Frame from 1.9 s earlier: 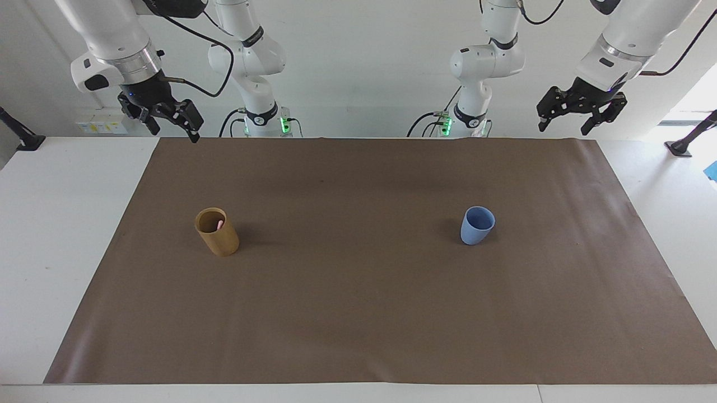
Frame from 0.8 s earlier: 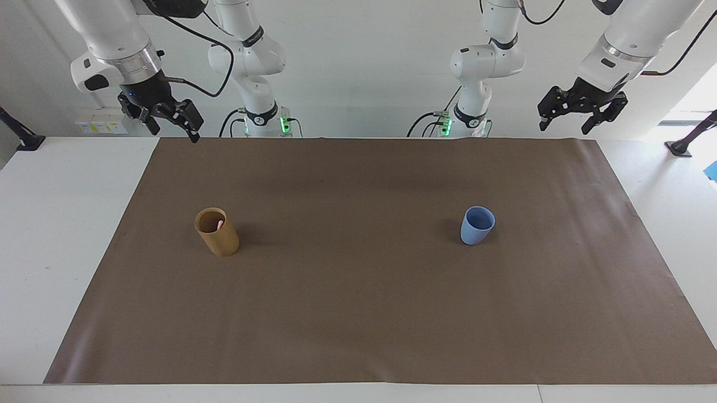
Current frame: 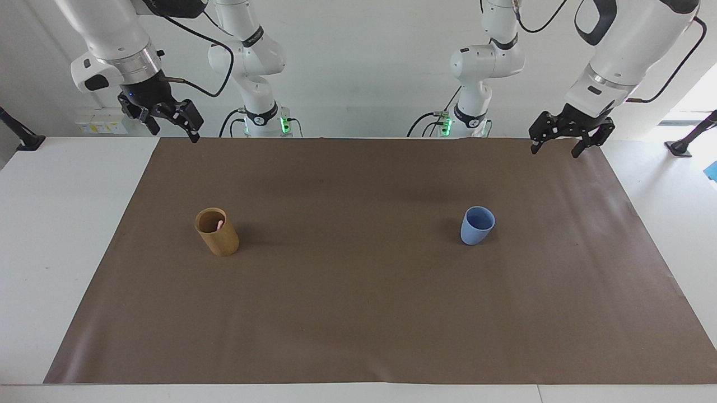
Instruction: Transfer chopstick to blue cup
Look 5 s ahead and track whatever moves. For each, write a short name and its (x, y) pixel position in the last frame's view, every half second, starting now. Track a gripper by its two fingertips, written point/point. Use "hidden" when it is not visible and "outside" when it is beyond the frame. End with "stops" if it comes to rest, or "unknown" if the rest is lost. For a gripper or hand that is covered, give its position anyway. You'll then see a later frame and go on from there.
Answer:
blue cup: (477, 225) (477, 225) (477, 225) (477, 225) (476, 224) (475, 222) (473, 218) (440, 211) (385, 213) (361, 216) (354, 217)
robot's left gripper: (537, 150)/(575, 153) (509, 184)/(543, 185) (490, 207)/(522, 208) (478, 222)/(509, 223) (477, 225)/(493, 226) (486, 228)/(488, 228) (490, 223)/(492, 223) (453, 211)/(454, 211) (393, 217)/(395, 217) (372, 220)/(374, 221) (363, 219)/(364, 220)

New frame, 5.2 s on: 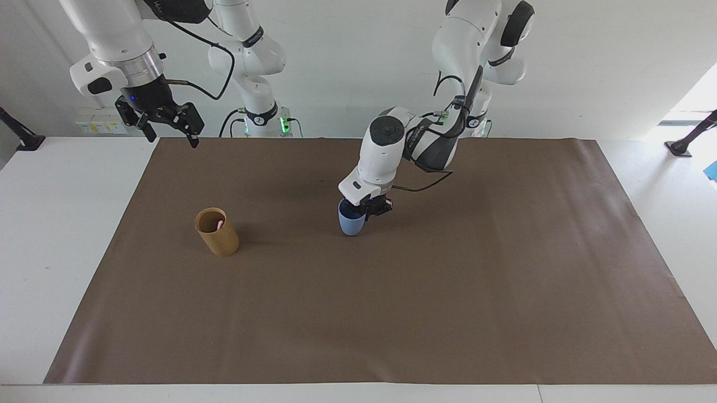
pink chopstick: (218, 232) (218, 232) (218, 232) (218, 232) (218, 232) (218, 232) hidden (202, 220) (209, 200) (272, 192) (319, 187)
robot's left gripper: (361, 221)/(363, 221) (357, 225)/(367, 226) (375, 211)/(408, 212) (447, 192)/(482, 193) (512, 171)/(549, 175) (537, 131)/(577, 135) (543, 122)/(583, 125) (547, 122)/(587, 125) stops
robot's right gripper: (154, 139)/(194, 145) (155, 143)/(196, 148) (155, 146)/(197, 149) (190, 190)/(230, 190) (211, 222)/(242, 220) (209, 230)/(237, 228) (216, 228)/(220, 228) (184, 209)/(189, 209) (190, 187)/(195, 187) (259, 182)/(263, 181) (328, 165)/(332, 163)

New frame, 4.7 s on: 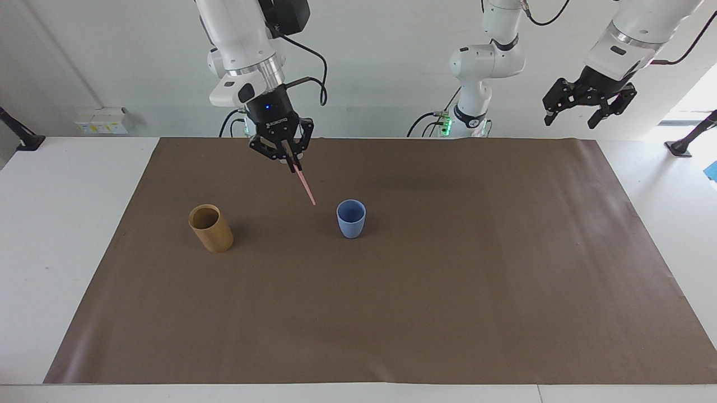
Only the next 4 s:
pink chopstick: (306, 186) (328, 189) (347, 194) (356, 207) (359, 219) stops
robot's right gripper: (294, 171)/(299, 170) (335, 168)/(339, 166) (344, 182)/(348, 181) (343, 189)/(353, 184) (302, 197)/(332, 188) (222, 179)/(260, 178) (186, 153)/(225, 156) (176, 152)/(214, 157) (177, 152)/(215, 157)

